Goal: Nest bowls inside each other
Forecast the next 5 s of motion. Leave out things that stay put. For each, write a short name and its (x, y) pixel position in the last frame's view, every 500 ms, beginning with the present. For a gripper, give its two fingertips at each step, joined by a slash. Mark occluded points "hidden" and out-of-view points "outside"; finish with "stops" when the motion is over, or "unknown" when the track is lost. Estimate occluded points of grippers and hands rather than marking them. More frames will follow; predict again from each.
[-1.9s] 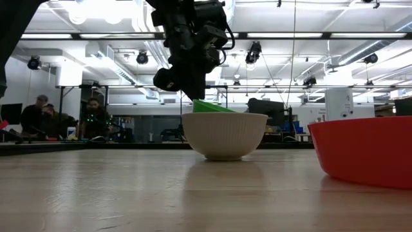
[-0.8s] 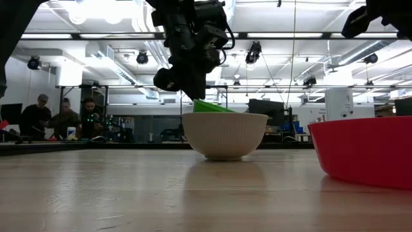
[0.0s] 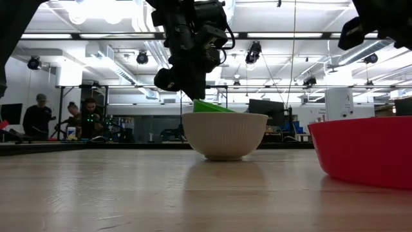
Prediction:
robot's left gripper: (194, 100)/(199, 96) (192, 104)/(197, 100) (194, 109)/(199, 105) (192, 109)/(197, 105) (194, 107)/(199, 103) (192, 109)/(197, 106) (204, 82)/(209, 78) (206, 43)/(210, 38) outside (171, 13)/(173, 7) (141, 28)/(142, 23)
robot's right gripper: outside outside (347, 4)/(347, 4) (347, 4)/(347, 4) (347, 4)/(347, 4) (347, 4)/(347, 4) (347, 4)/(347, 4) (347, 4)/(347, 4) (347, 5)/(347, 5) (346, 7)/(346, 8) (345, 8)/(345, 8)

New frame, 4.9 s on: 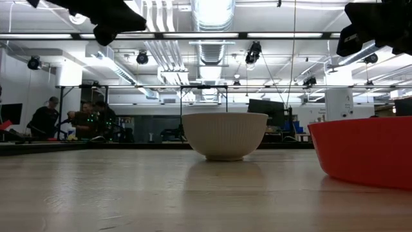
robot's left gripper: (146, 27)/(146, 22) (124, 35)/(123, 30) (111, 42)/(109, 36) (110, 54)/(109, 49) (109, 74)/(109, 70) (109, 83)/(109, 79) stops
robot's right gripper: (345, 8)/(345, 8) (345, 8)/(345, 8) (345, 8)/(345, 8) (345, 8)/(345, 8) (345, 8)/(345, 8) (345, 8)/(345, 8) (345, 8)/(345, 8) (345, 8)/(345, 8) (346, 6)/(346, 6) outside outside

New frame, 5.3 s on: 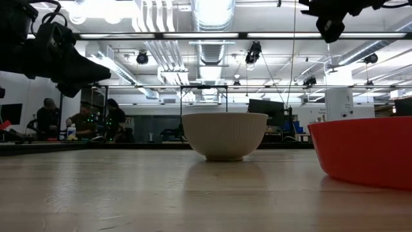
robot's right gripper: (301, 12)/(301, 12) (313, 18)/(313, 18) (324, 20)/(324, 20) (383, 41)/(383, 41) (385, 57)/(385, 57) (381, 72)/(381, 72) (377, 69)/(377, 69) (371, 69)/(371, 69) (360, 61)/(360, 61) stops

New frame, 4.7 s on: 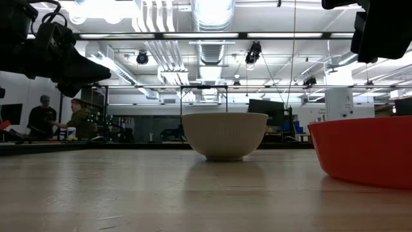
red bowl: (385, 152) (385, 152) (385, 152) (385, 152) (385, 152) (385, 152) (385, 152) (385, 152) (394, 151) (404, 149) (394, 122)
robot's right gripper: (362, 60)/(362, 60) (357, 61)/(357, 61) (361, 68)/(358, 81) (380, 85)/(378, 102) (395, 92)/(392, 112) (408, 109)/(404, 126) (411, 117)/(405, 136) outside/(411, 138) outside outside (399, 115)/(399, 115)

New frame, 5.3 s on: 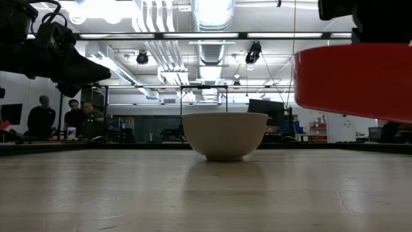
red bowl: (371, 82) (299, 42) (271, 58) (243, 75) (221, 90) (224, 100) (226, 108) (226, 112) (227, 116) (228, 120) (228, 121)
robot's right gripper: (354, 83)/(354, 83) (298, 52)/(298, 53) (264, 51)/(264, 51) (241, 69)/(241, 69) (235, 88)/(235, 88) (237, 93)/(237, 93) (241, 101)/(241, 101) (243, 107)/(243, 107) (240, 111)/(241, 111) (240, 112)/(242, 114) (237, 106)/(243, 113)

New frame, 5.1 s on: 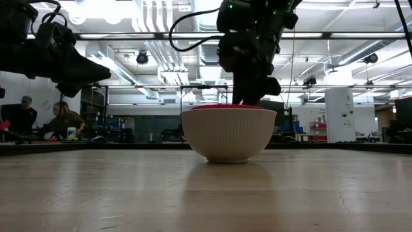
robot's right gripper: (235, 104)/(242, 111) (236, 73)/(242, 78) (236, 30)/(237, 32) outside (288, 8)/(288, 8) (311, 22)/(311, 22) (321, 34)/(321, 34) (324, 46)/(324, 46) (324, 54)/(324, 54) (323, 59)/(323, 59) (323, 59)/(323, 59)

